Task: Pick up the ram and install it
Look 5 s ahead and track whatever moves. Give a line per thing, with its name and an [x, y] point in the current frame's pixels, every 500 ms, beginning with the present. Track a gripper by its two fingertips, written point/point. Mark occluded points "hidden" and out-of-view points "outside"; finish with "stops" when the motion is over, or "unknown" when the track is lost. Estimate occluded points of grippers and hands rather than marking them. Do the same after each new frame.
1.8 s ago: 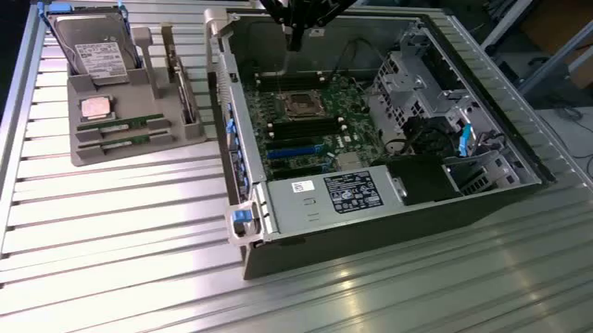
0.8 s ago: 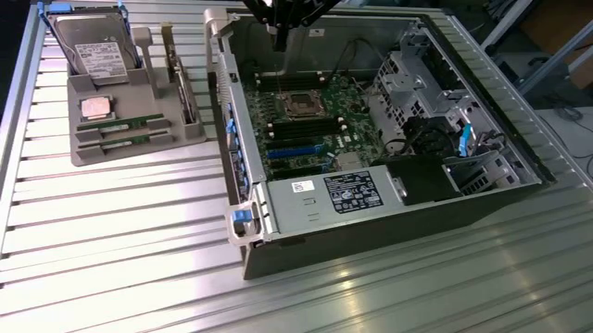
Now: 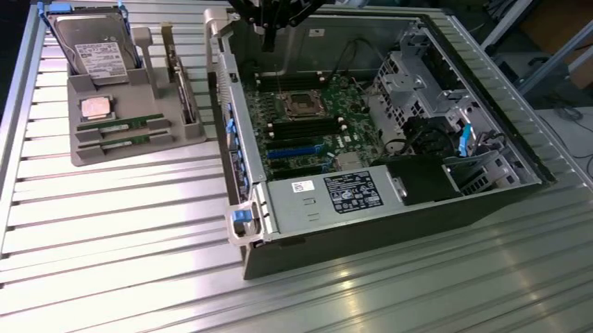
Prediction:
gripper: [249, 101]/[249, 101] [245, 101]/[245, 101] [241, 101]/[241, 101] [238, 101]/[238, 101] [235, 101]/[235, 101] [233, 101]/[233, 101] [229, 101]/[229, 101] [224, 101]/[224, 101] [220, 101]/[220, 101] [215, 100]/[215, 100] [210, 100]/[210, 100]

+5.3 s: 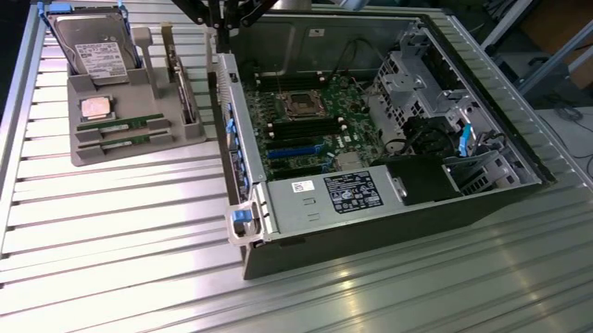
gripper: [207, 100]/[207, 100] [203, 100]/[203, 100] [199, 100]/[199, 100] [195, 100]/[194, 100] [191, 99]/[191, 99] [185, 99]/[184, 99] [180, 99]/[179, 99] [174, 99]/[174, 99] [170, 98]/[169, 98] [165, 98]/[165, 98] [162, 98]/[161, 98]

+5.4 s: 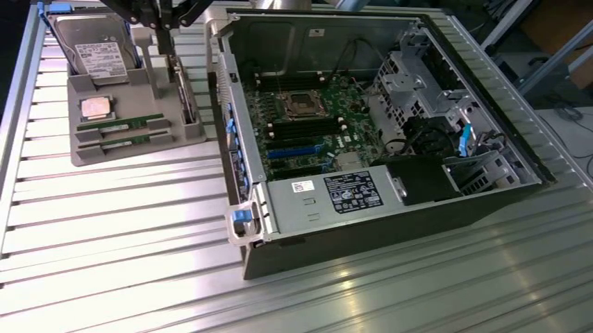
gripper: [159, 98]/[159, 98] [154, 98]/[154, 98] [148, 98]/[148, 98] [143, 97]/[143, 97] [138, 97]/[138, 97] [135, 97]/[134, 97] [130, 97]/[130, 97] [127, 97]/[126, 97] [123, 96]/[122, 96] [119, 96]/[118, 96] [112, 96]/[112, 96]

